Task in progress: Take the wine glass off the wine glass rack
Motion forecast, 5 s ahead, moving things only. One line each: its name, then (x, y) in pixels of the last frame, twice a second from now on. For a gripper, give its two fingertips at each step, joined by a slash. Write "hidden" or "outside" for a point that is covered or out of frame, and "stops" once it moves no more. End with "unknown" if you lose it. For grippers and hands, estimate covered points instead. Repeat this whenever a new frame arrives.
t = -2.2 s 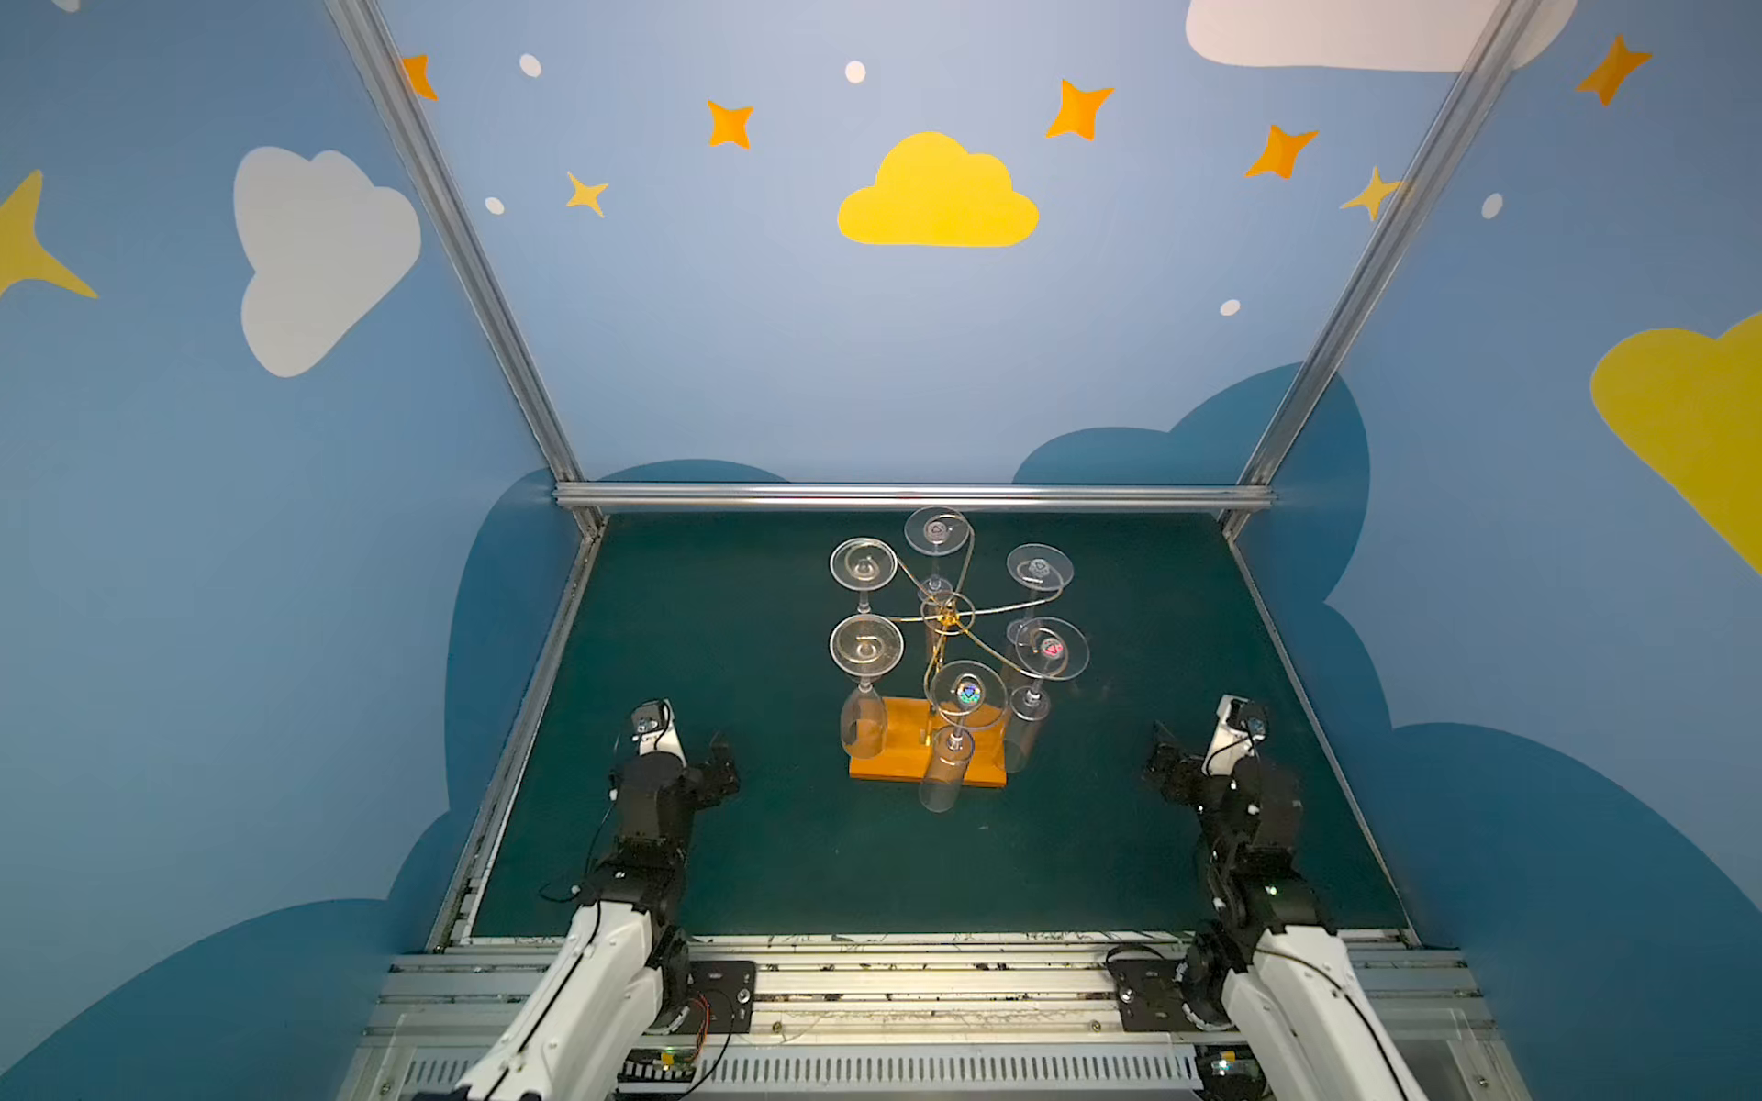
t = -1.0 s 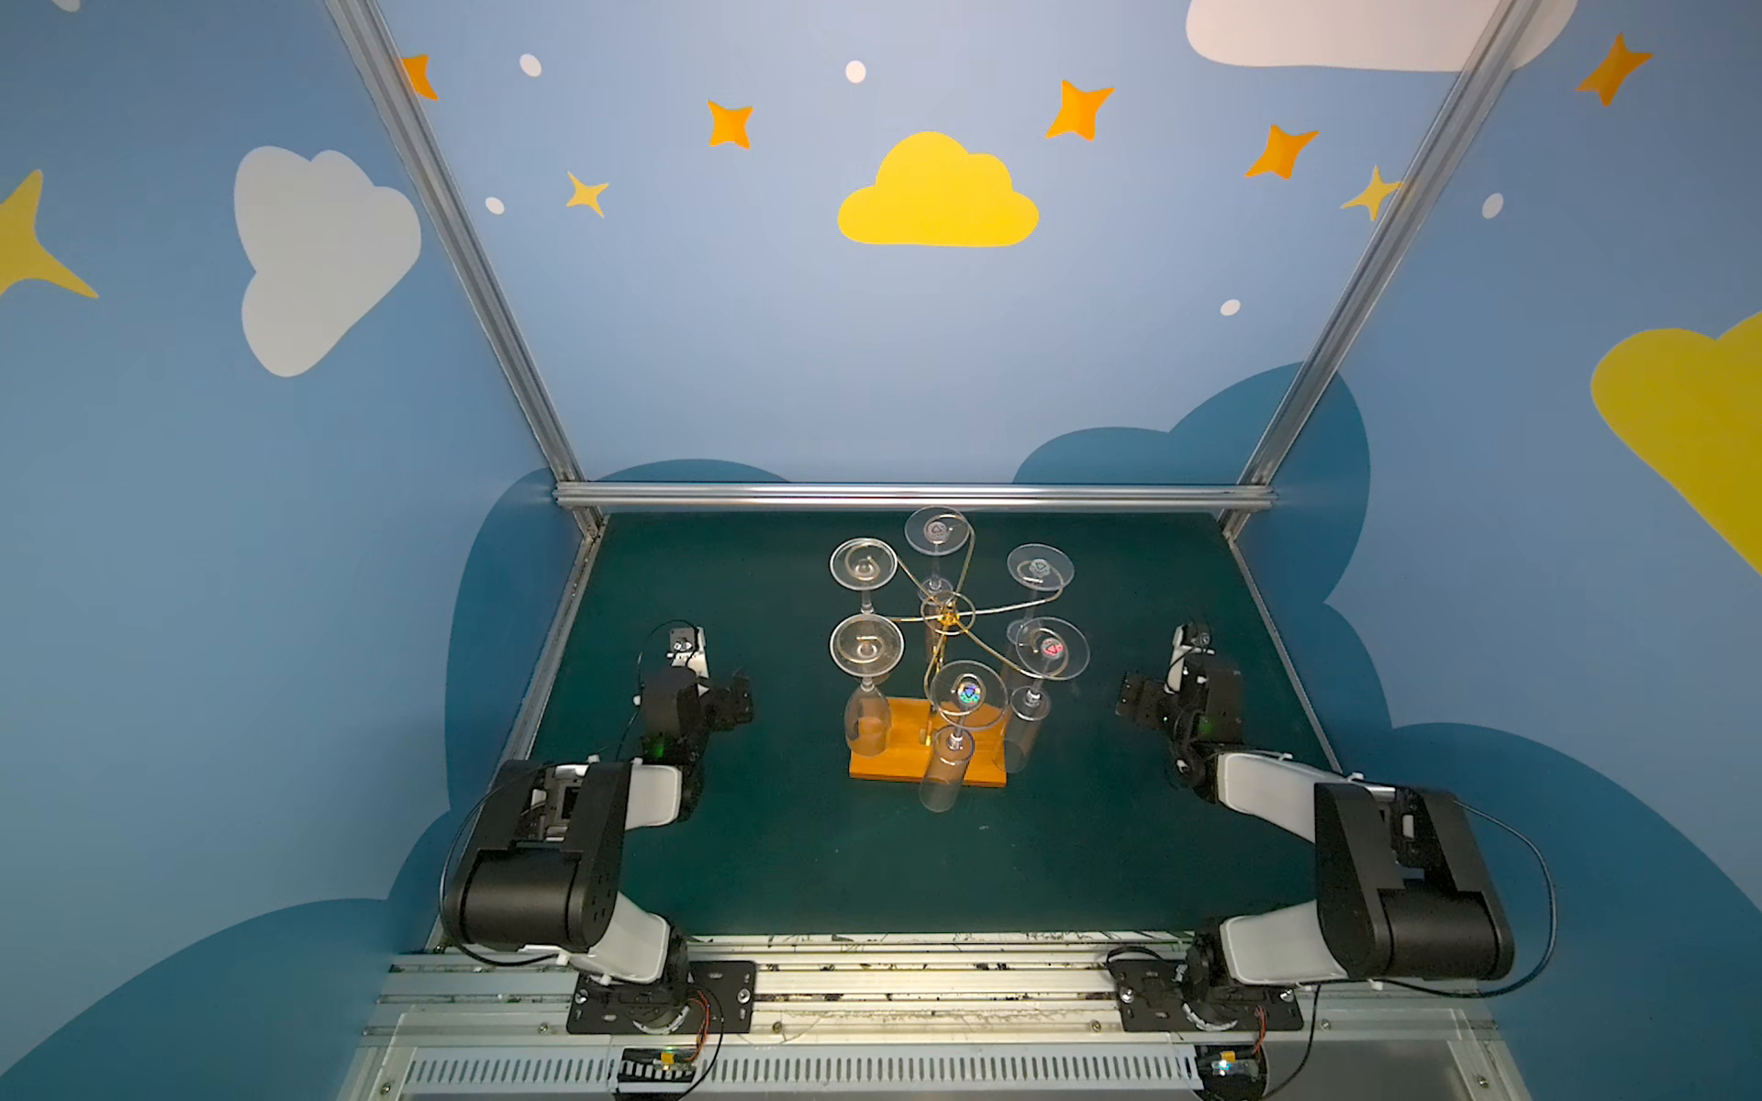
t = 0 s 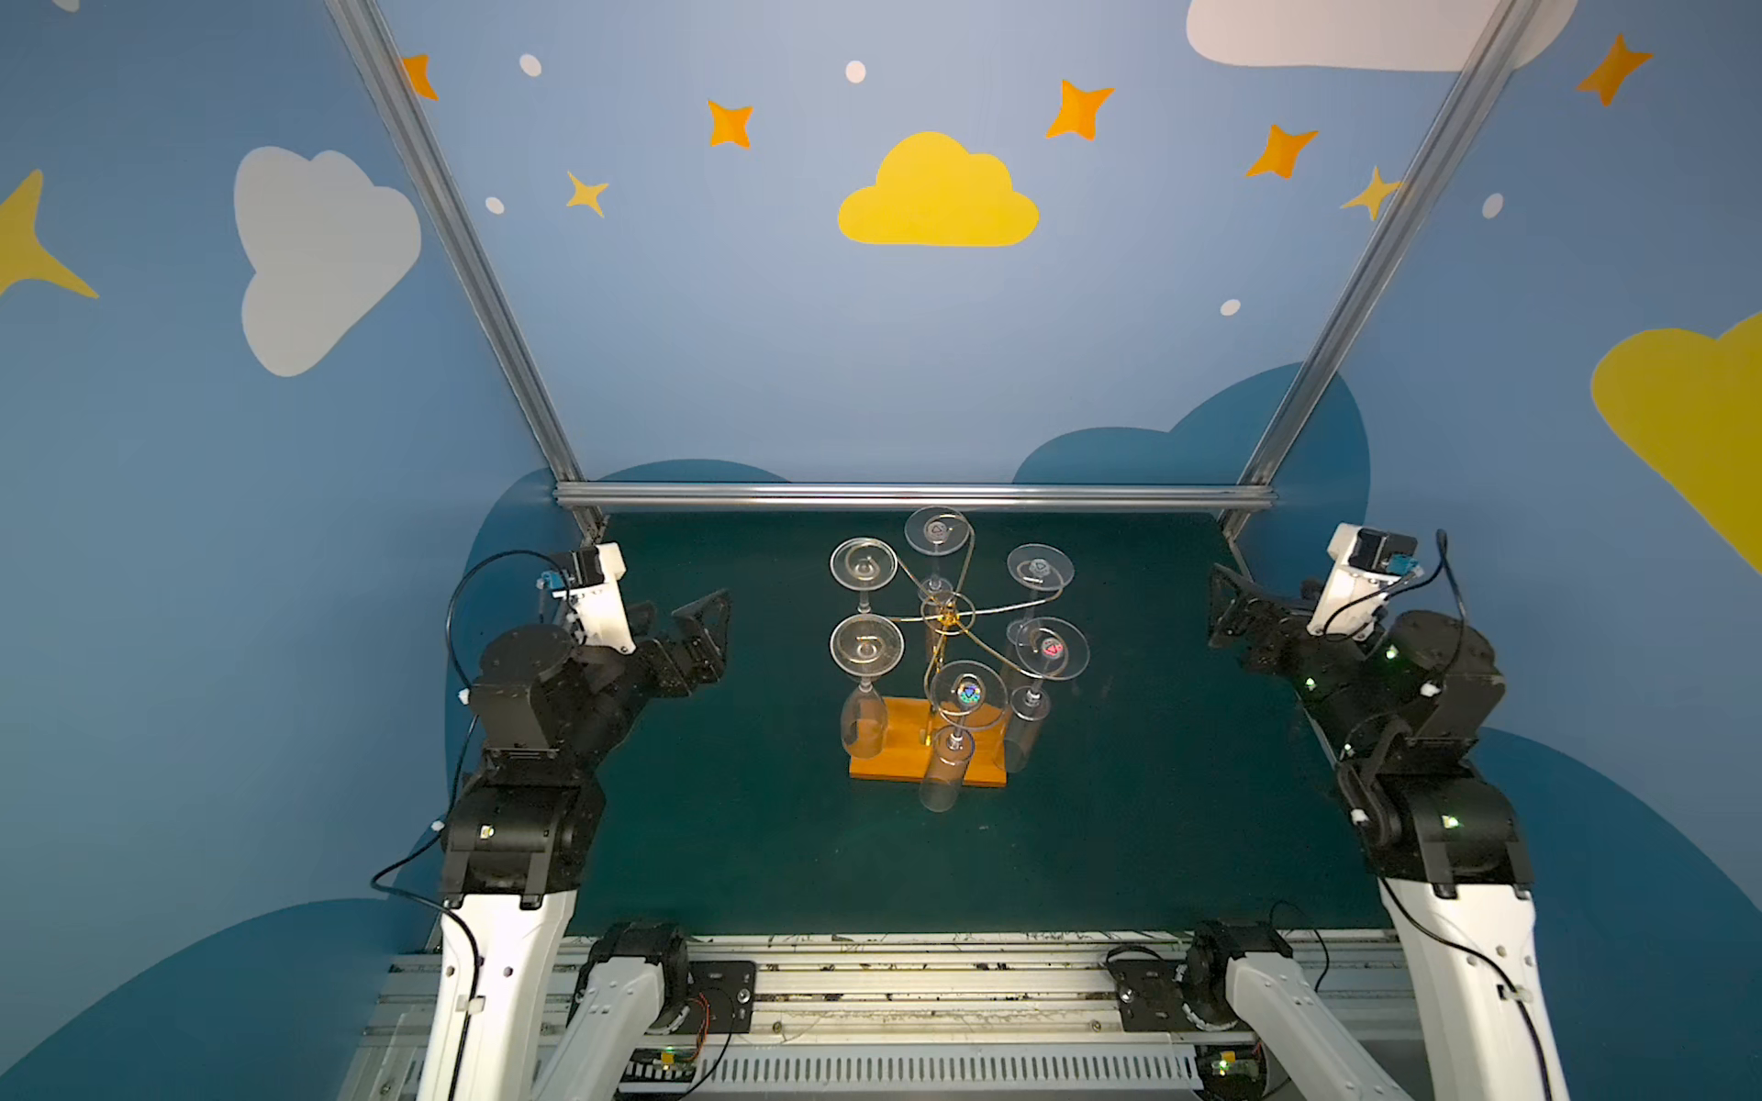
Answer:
left gripper: (655, 603)/(730, 589) (749, 622)/(774, 617) (803, 645)/(815, 634) (824, 650)/(834, 637) (837, 647)/(846, 636) (841, 649)/(849, 639) (841, 651)/(845, 644) (841, 650)/(843, 644) (829, 648)/(831, 643) (822, 638)/(825, 633) (826, 617)/(829, 611)
right gripper: (1211, 567)/(1236, 589) (1156, 625)/(1167, 641) (1144, 636)/(1155, 652) (1147, 640)/(1157, 657) stops

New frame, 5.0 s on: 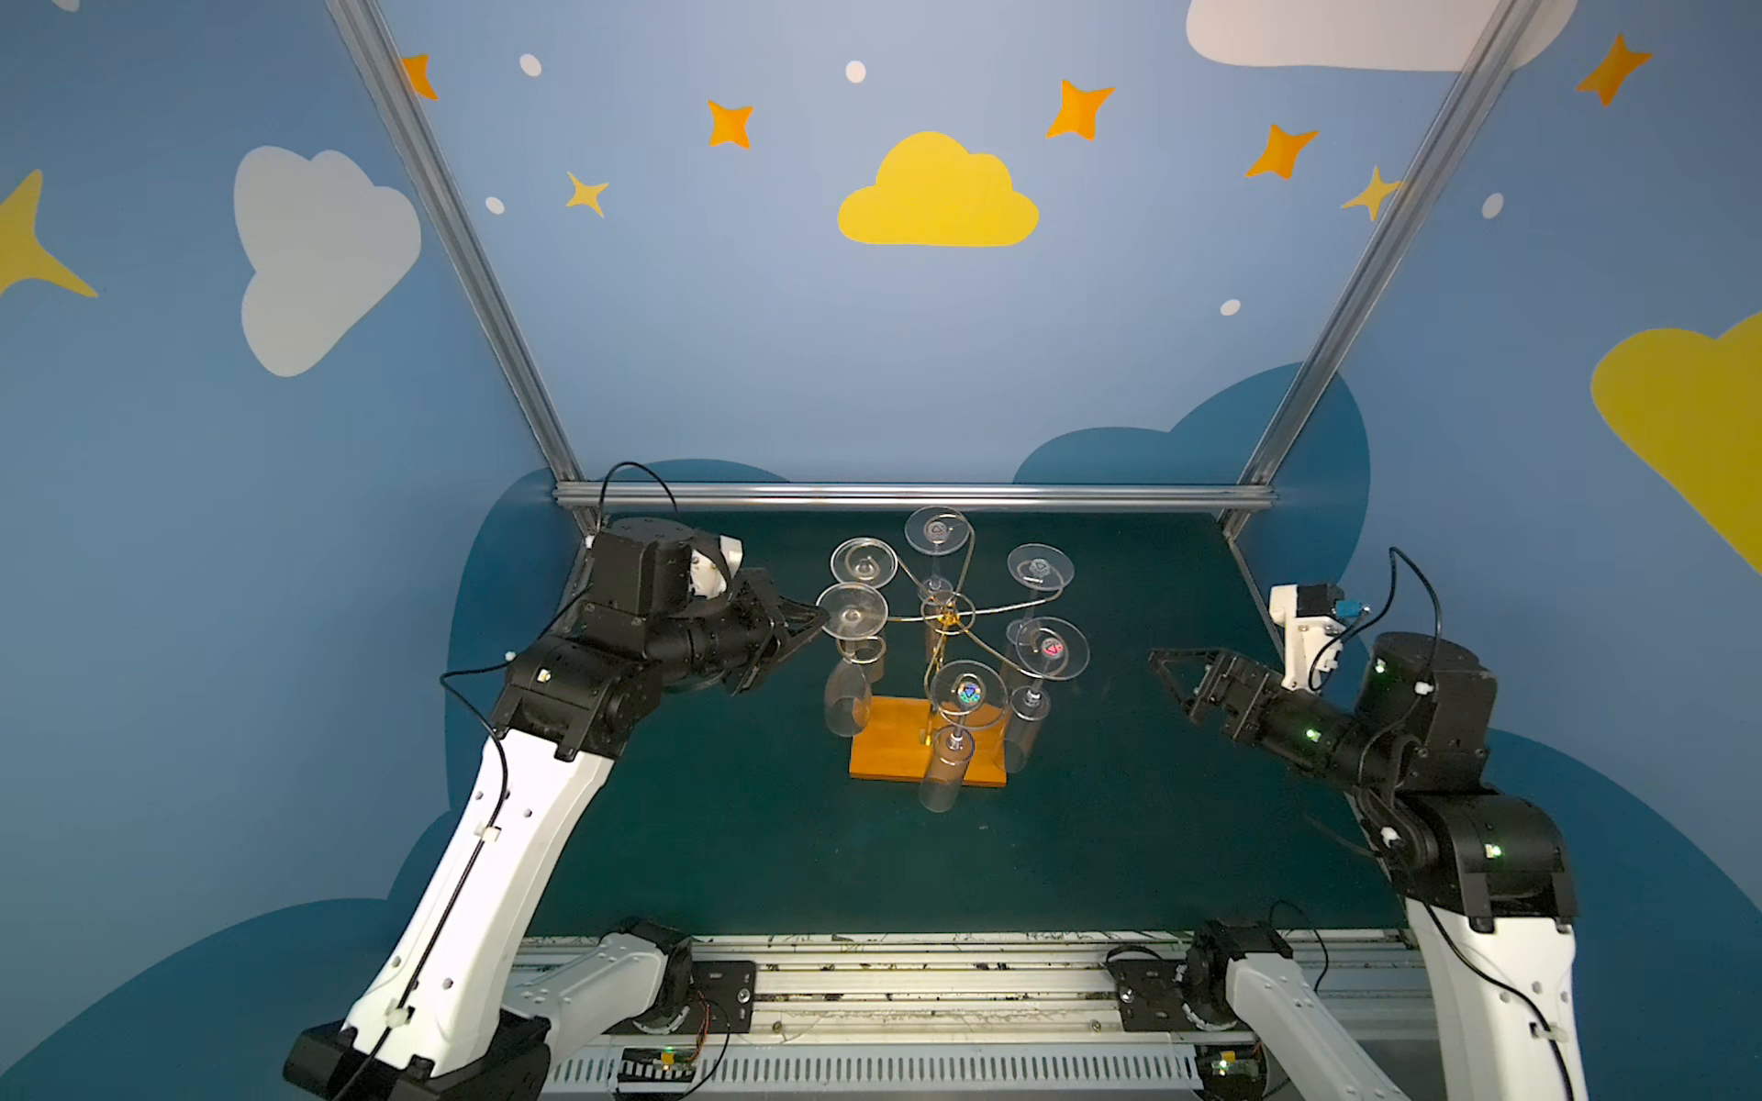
clear tapered wine glass: (848, 663) (881, 668) (901, 685) (874, 700) (836, 703) (806, 648) (804, 552) (906, 523) (1016, 500) (1040, 498) (1042, 502)
left gripper: (826, 617)/(829, 611) (858, 625)/(861, 619) (876, 647)/(879, 642) (851, 675)/(854, 670) (816, 691)/(819, 686) (787, 652)/(789, 647) (800, 578)/(803, 572) (905, 592)/(910, 592) (1016, 612)/(1024, 619) (1038, 611)/(1046, 619) (1038, 603)/(1046, 611)
right gripper: (1148, 650)/(1156, 666) (1147, 643)/(1155, 660) (1145, 638)/(1154, 654) (1149, 618)/(1157, 635) (1148, 594)/(1156, 610) (1107, 569)/(1115, 585) (1050, 554)/(1058, 571) (1039, 552)/(1048, 567) stops

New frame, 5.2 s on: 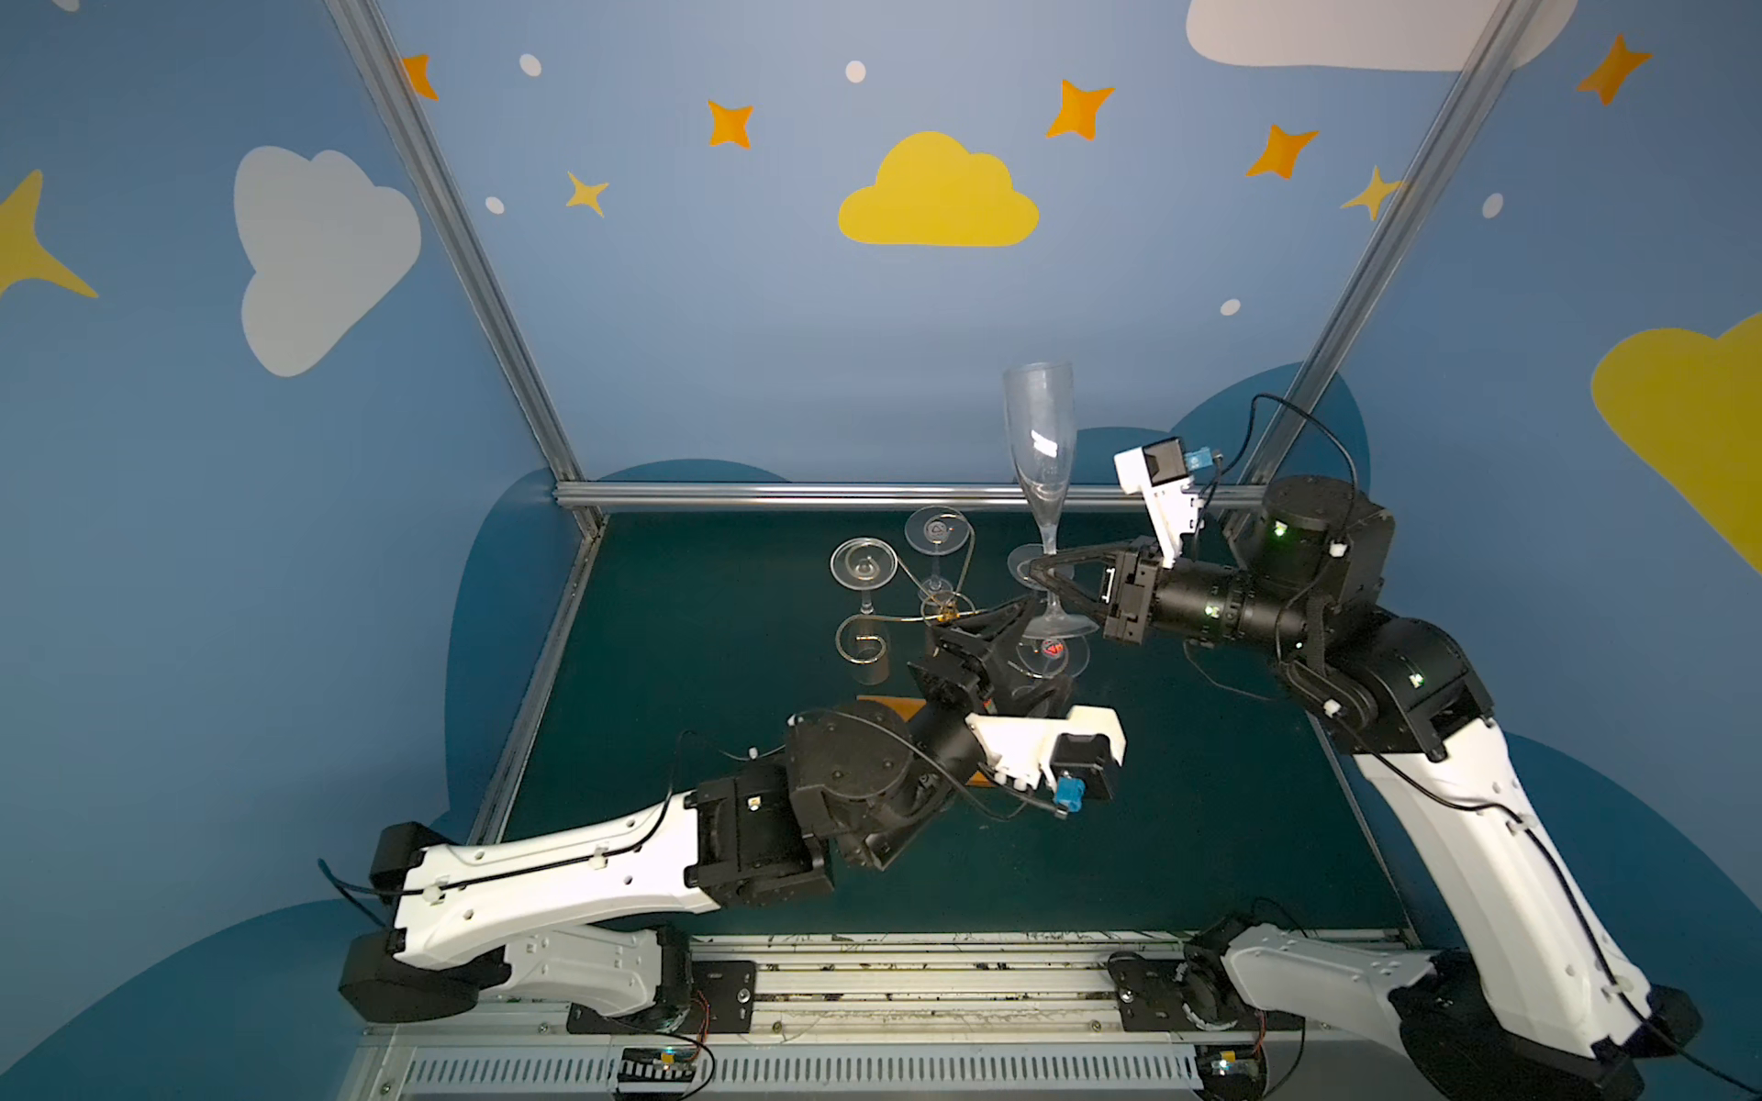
clear tapered wine glass: (1043, 504) (1027, 512) (1011, 520) (984, 542) (966, 557) (888, 580) (768, 610) (710, 621) (716, 591) (746, 562) (787, 562)
left gripper: (1038, 600)/(1046, 608) (1013, 556)/(1044, 581) (987, 513)/(1042, 553) (971, 502)/(1041, 534) (954, 506)/(1026, 526) (869, 533)/(944, 545) (739, 577)/(820, 582) (678, 593)/(758, 585) (680, 558)/(749, 549) (712, 523)/(763, 515) (765, 523)/(807, 520)
right gripper: (1027, 562)/(1035, 573) (1011, 576)/(1018, 586) (995, 591)/(1001, 600) (974, 614)/(979, 622) (964, 627)/(969, 635) (989, 643)/(1008, 623) (1037, 665)/(1077, 597) (1084, 669)/(1137, 601) (1115, 674)/(1175, 612) (1135, 668)/(1207, 618) (1165, 644)/(1253, 611)

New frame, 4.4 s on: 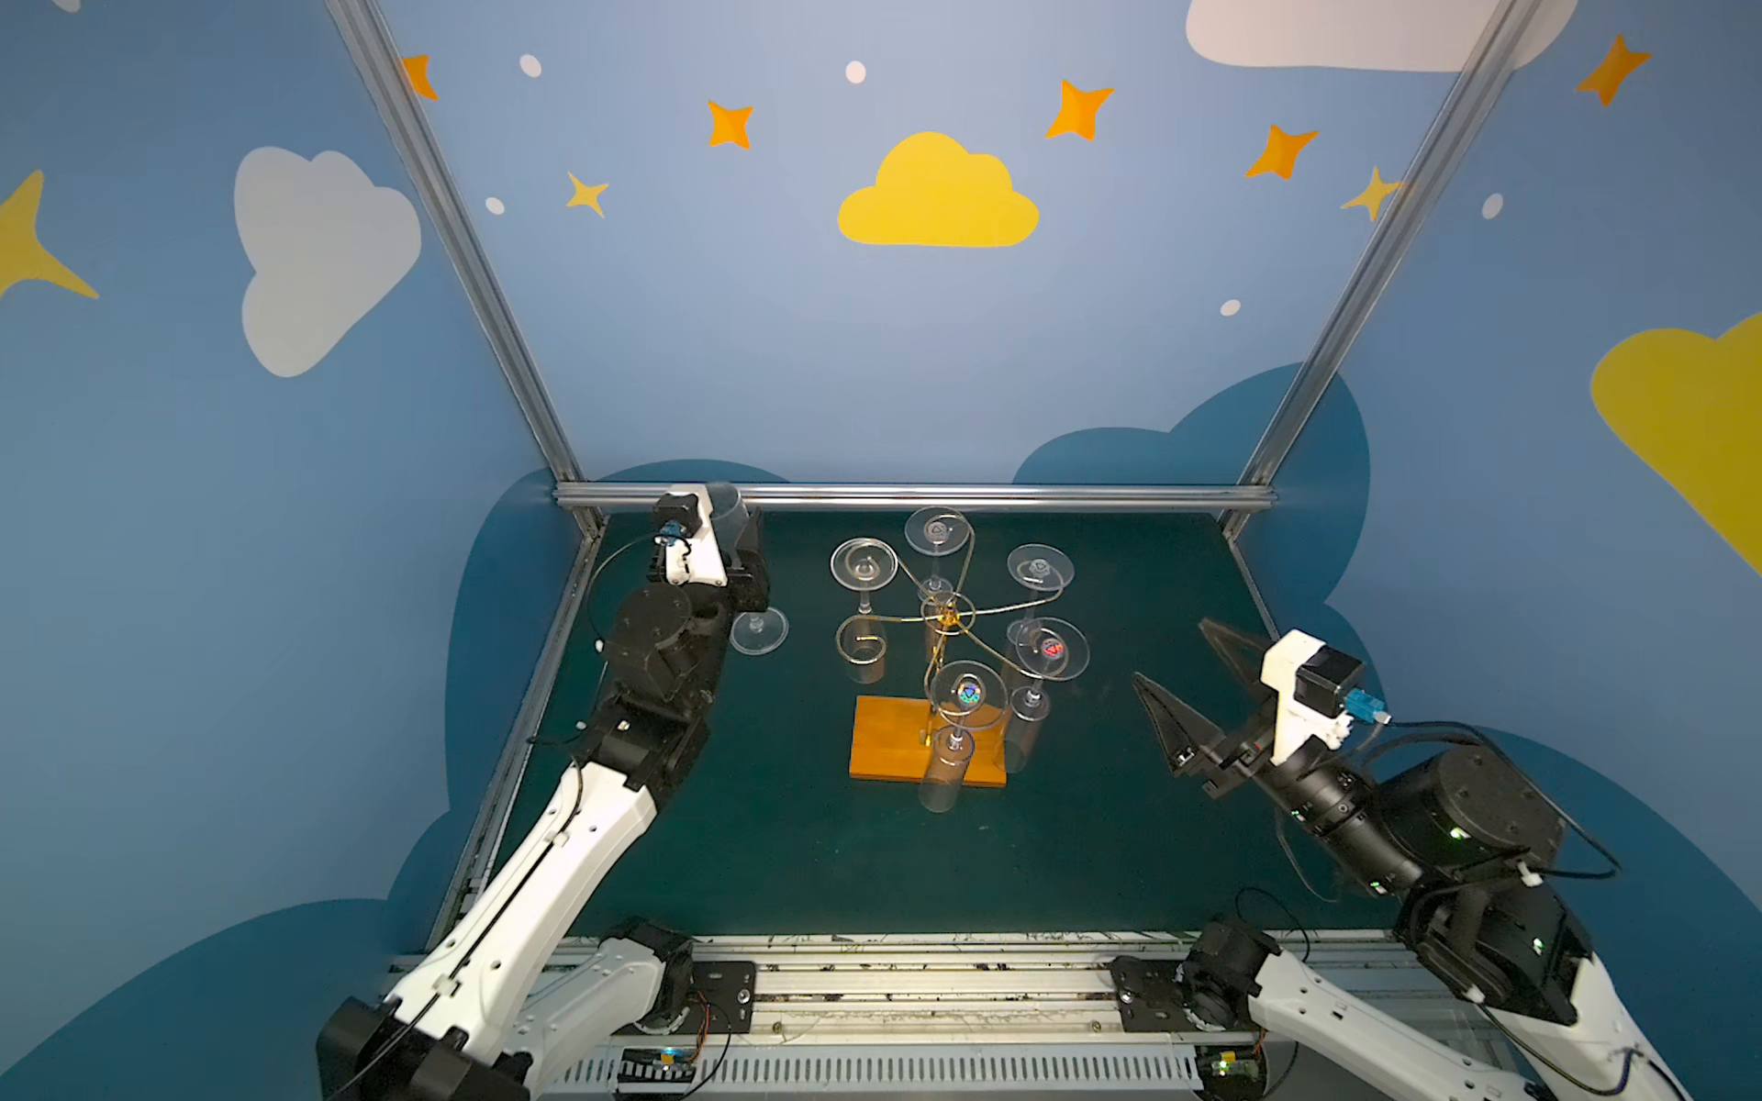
clear tapered wine glass: (741, 562) (782, 562) (799, 552) stops
left gripper: (705, 523)/(757, 515) (758, 523)/(801, 520) (780, 518)/(821, 515) (782, 522)/(823, 522) (784, 525)/(825, 525) (781, 525)/(829, 526) (772, 521)/(831, 523) (759, 515)/(827, 518) (707, 493)/(783, 486) (669, 570)/(747, 558) (655, 648)/(731, 633)
right gripper: (1132, 672)/(1200, 619) (1161, 647)/(1246, 612) (1160, 642)/(1250, 628) (1147, 632)/(1238, 623) (1142, 629)/(1234, 620) (1143, 631)/(1234, 620) (1152, 635)/(1243, 624) (1156, 638)/(1247, 627) (1147, 617)/(1223, 594) (1112, 638)/(1154, 620) (1072, 677)/(1084, 666)

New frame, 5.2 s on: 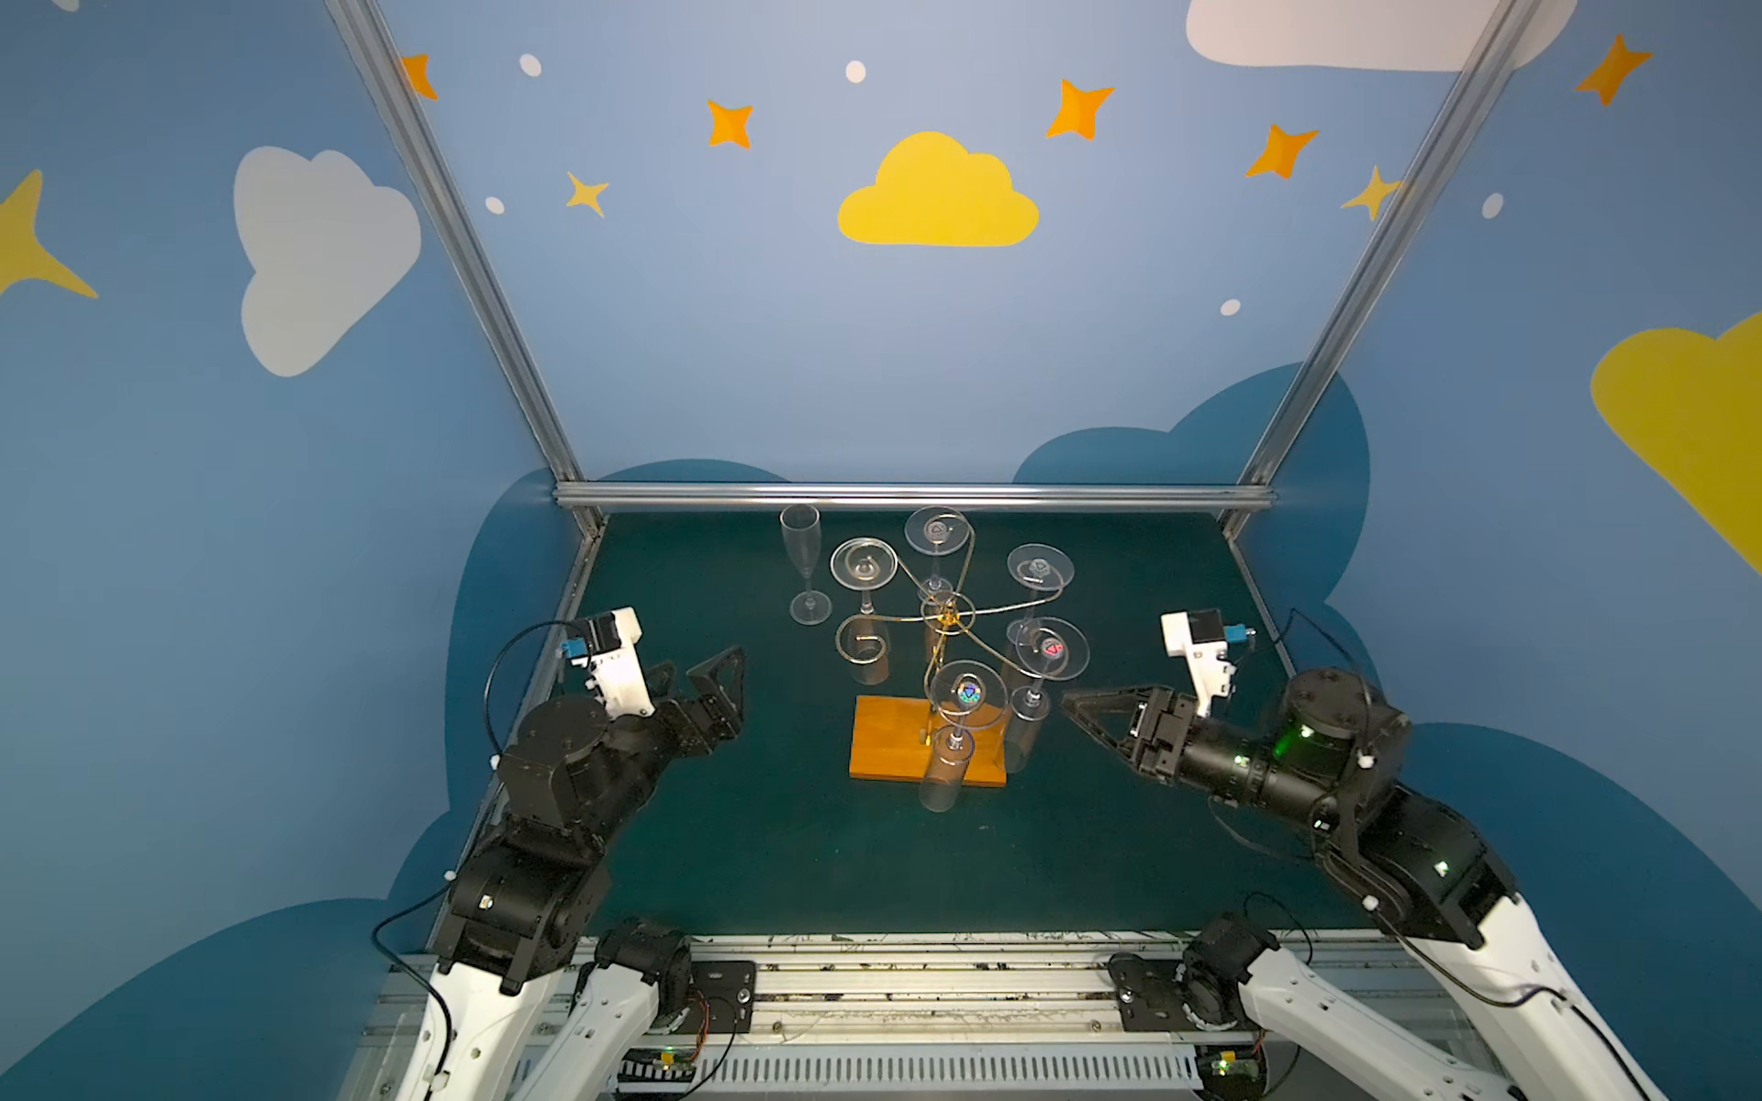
clear straight-sided wine glass: (953, 738) (953, 738) (953, 738) (953, 738) (953, 738) (975, 727) (975, 729) (972, 735) (961, 732) (942, 716) (950, 696)
right gripper: (1057, 702)/(1065, 691) (1008, 705)/(1013, 694) (991, 696)/(997, 685) (986, 699)/(991, 688) (986, 699)/(991, 691) (988, 696)/(991, 691) (988, 699)/(991, 693) (986, 704)/(988, 699) (975, 699)/(977, 694) (958, 680)/(961, 674) (969, 661)/(972, 655)

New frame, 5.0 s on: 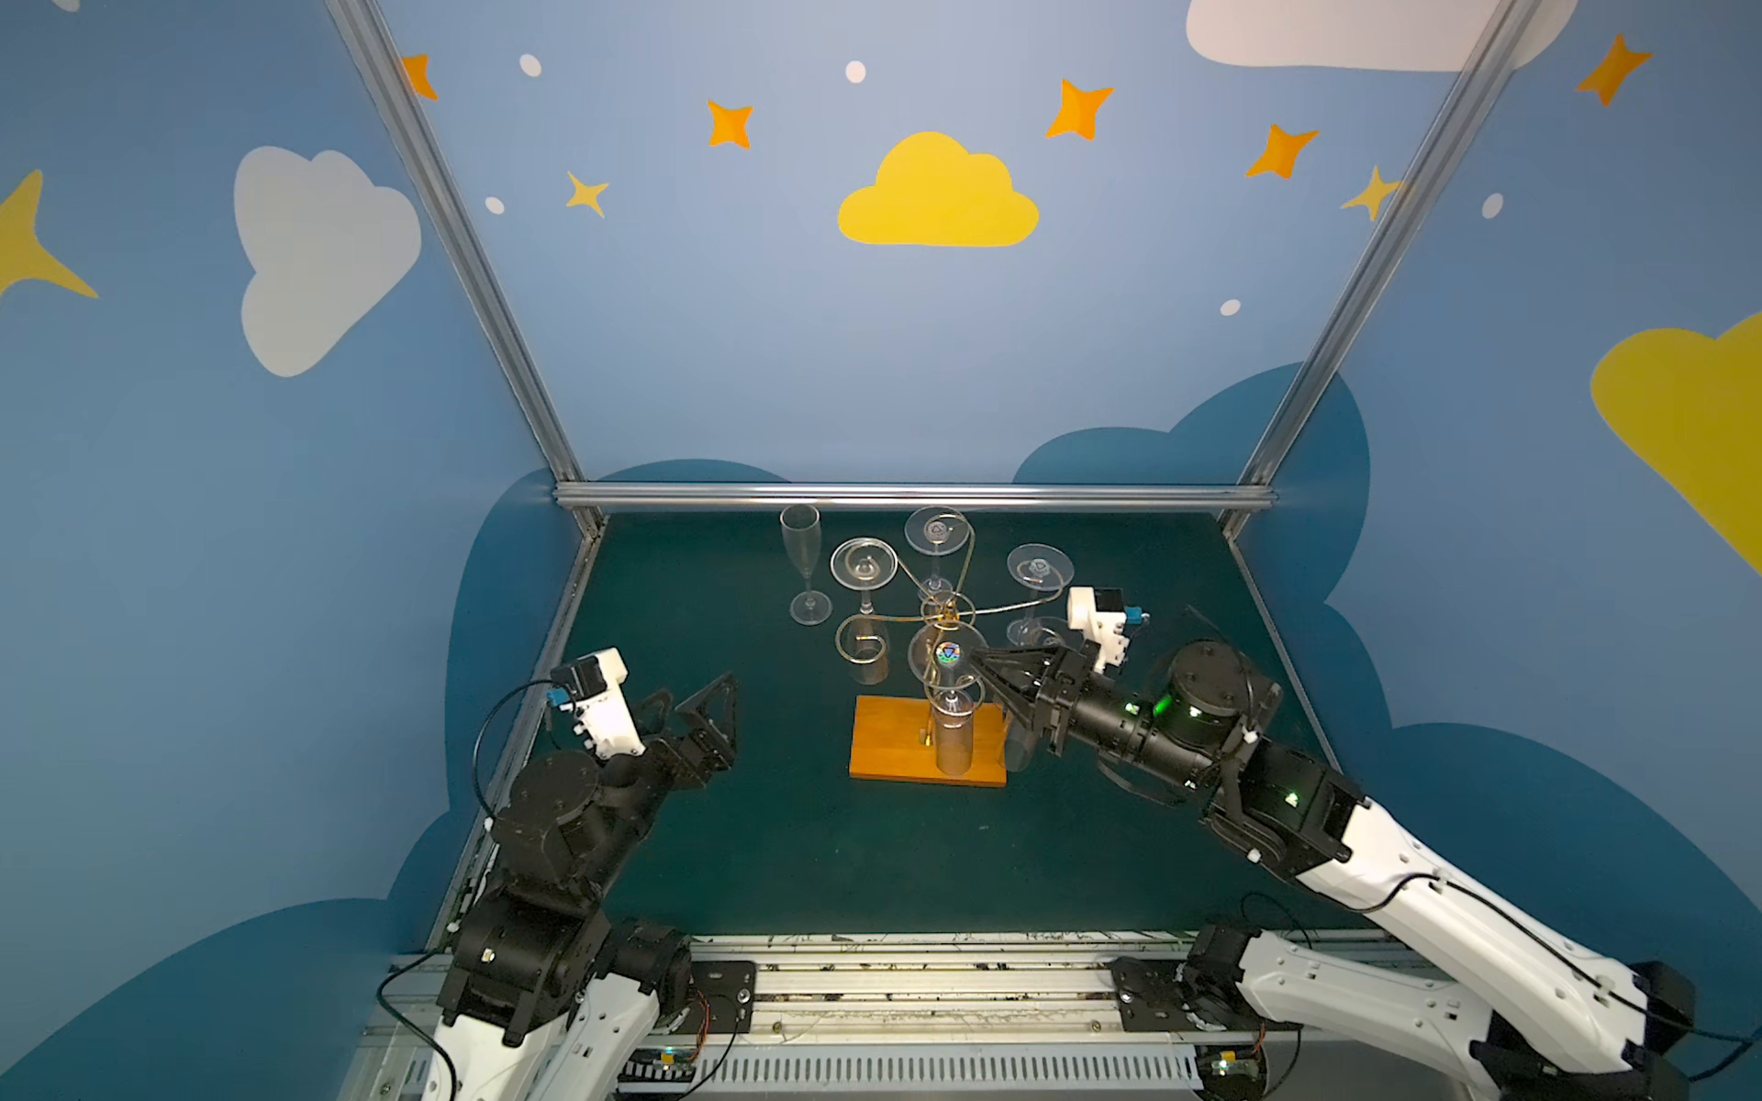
clear straight-sided wine glass: (950, 696) (975, 694) (1011, 750) (1119, 780) (1206, 645) (1091, 554) (1013, 542) (947, 549) stops
left gripper: (664, 688)/(735, 674) (664, 688)/(735, 674) (664, 688)/(735, 672) (658, 683)/(730, 666) (668, 662)/(735, 648) (748, 613)/(803, 626) (840, 618)/(877, 639) (934, 637)/(951, 659) (962, 643)/(971, 660) stops
right gripper: (969, 661)/(972, 655) (1005, 658)/(1008, 652) (1041, 712)/(1044, 707) (1121, 762)/(1123, 756) (1154, 678)/(1160, 675) (1072, 683)/(1076, 687) (1016, 699)/(1018, 704) (968, 715)/(968, 721) (955, 717)/(955, 724) (961, 716)/(989, 671) (975, 716)/(1043, 592)

